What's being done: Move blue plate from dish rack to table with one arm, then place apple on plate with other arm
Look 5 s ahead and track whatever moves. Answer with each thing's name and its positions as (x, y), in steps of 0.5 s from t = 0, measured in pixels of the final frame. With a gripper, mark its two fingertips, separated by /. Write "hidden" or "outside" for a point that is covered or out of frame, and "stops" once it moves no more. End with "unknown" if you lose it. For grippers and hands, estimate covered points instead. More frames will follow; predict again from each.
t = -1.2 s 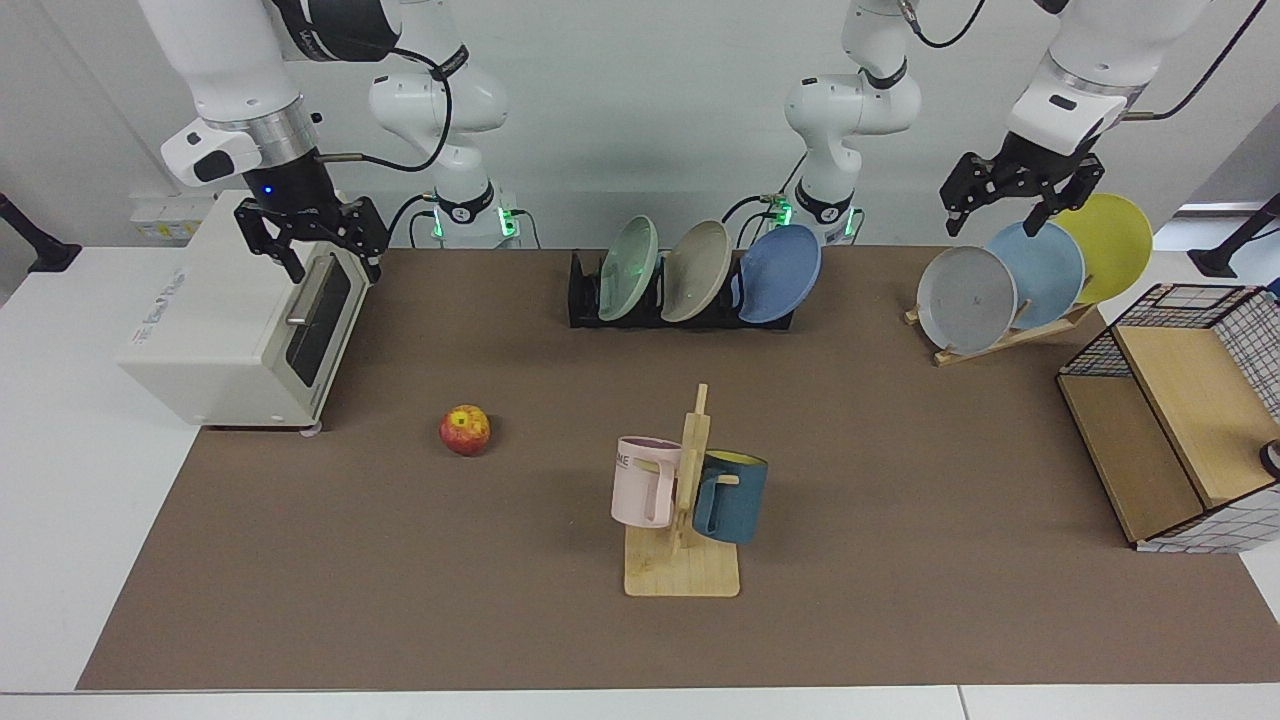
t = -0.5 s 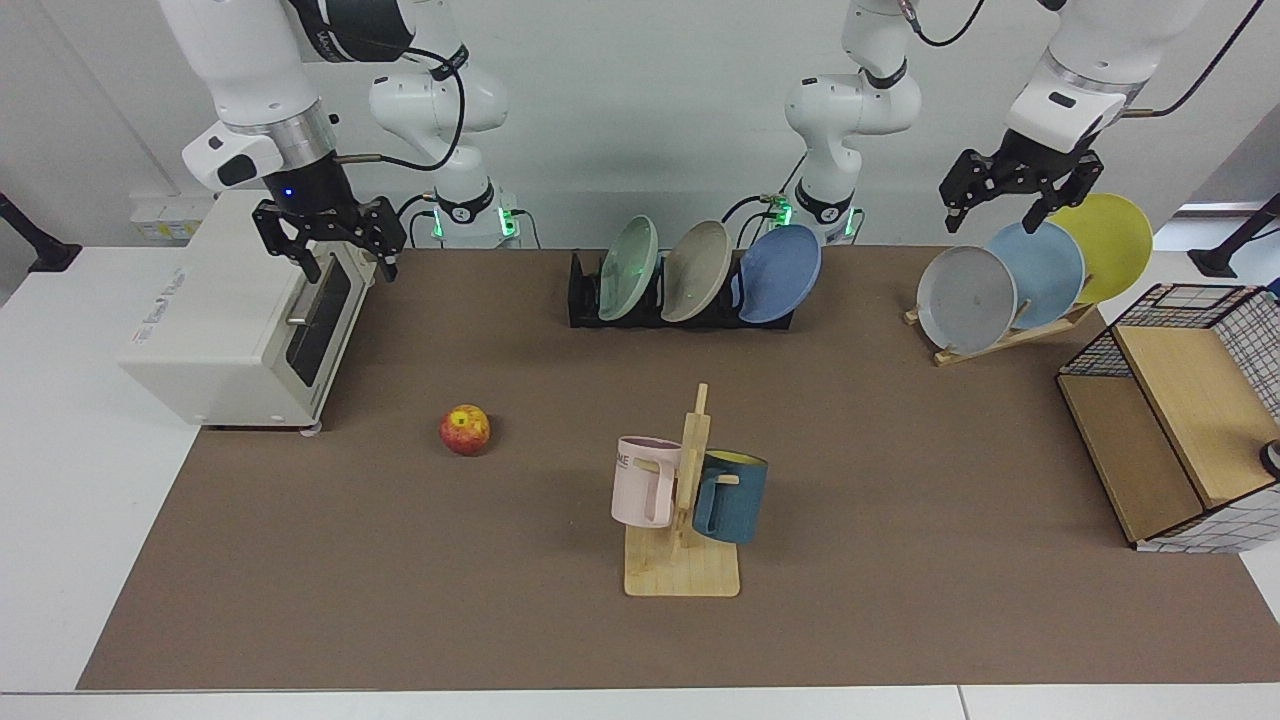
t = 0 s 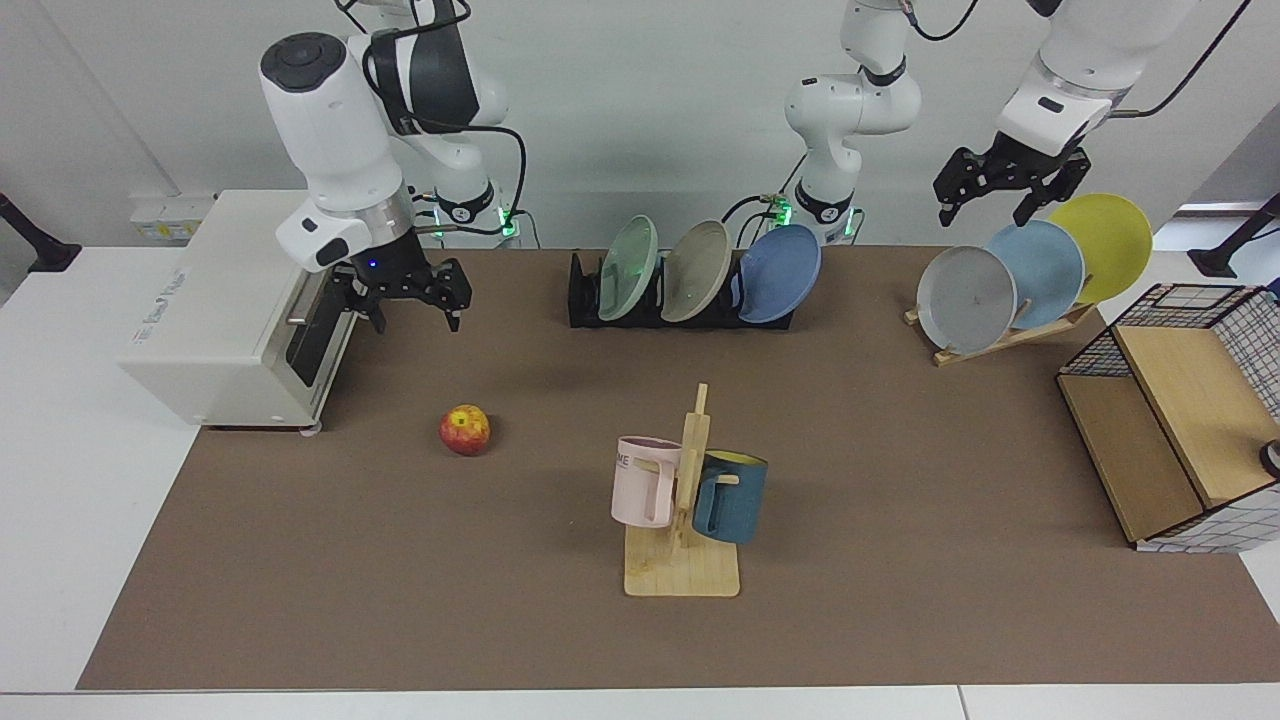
red apple: (466, 430) (466, 430) (466, 430) (466, 430) (466, 430) (464, 427) (451, 399) (442, 366) (446, 361) (450, 360) (465, 358)
blue plate: (778, 274) (778, 274) (778, 274) (778, 274) (778, 274) (773, 271) (791, 278) (795, 311) (746, 349) (691, 386) (658, 397)
left gripper: (380, 332)/(456, 330) (404, 398)/(476, 396) (425, 430)/(490, 427) (435, 440)/(492, 437) (440, 444)/(490, 442) (437, 441)/(489, 439) (423, 412)/(480, 410) (414, 378)/(474, 376) (417, 373)/(477, 371) (420, 372)/(480, 370) (437, 370)/(497, 368)
right gripper: (944, 226)/(1020, 226) (887, 240)/(955, 241) (826, 257)/(887, 259) (801, 261)/(851, 263) (788, 264)/(824, 266) (786, 255)/(807, 258) (806, 256)/(822, 262) (823, 285)/(832, 298) (783, 331)/(787, 344) (735, 378)/(733, 390) (700, 378)/(700, 392)

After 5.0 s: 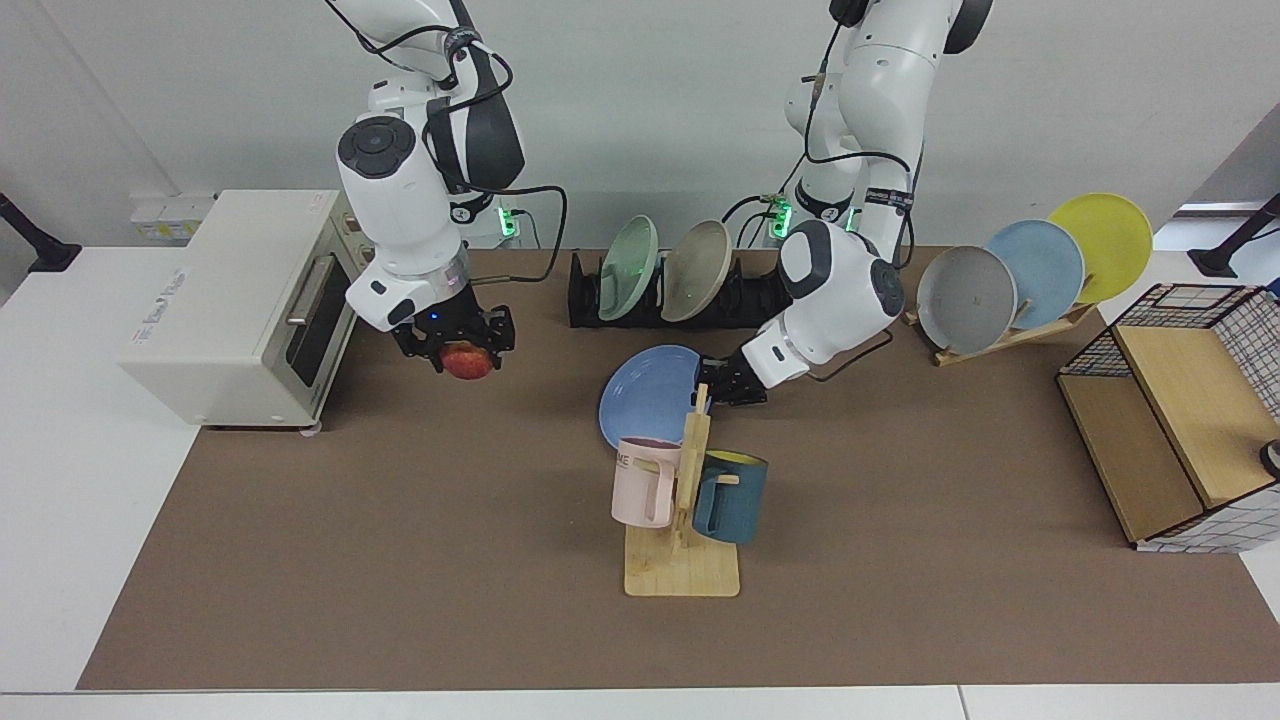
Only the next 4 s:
red apple: (466, 358) (486, 360) (534, 366) (612, 371) (645, 393) (647, 406) (640, 397) stops
left gripper: (438, 370)/(498, 368) (458, 374)/(518, 370) (508, 380)/(566, 376) (586, 383)/(639, 379) (618, 400)/(672, 398) (613, 410)/(673, 405) (561, 409)/(630, 401) (416, 403)/(489, 391) (353, 339)/(431, 329)
right gripper: (698, 378)/(698, 392) (714, 378)/(727, 414) (797, 378)/(834, 388) (899, 308)/(962, 317) (928, 273)/(1005, 279) (933, 270)/(1009, 276) stops

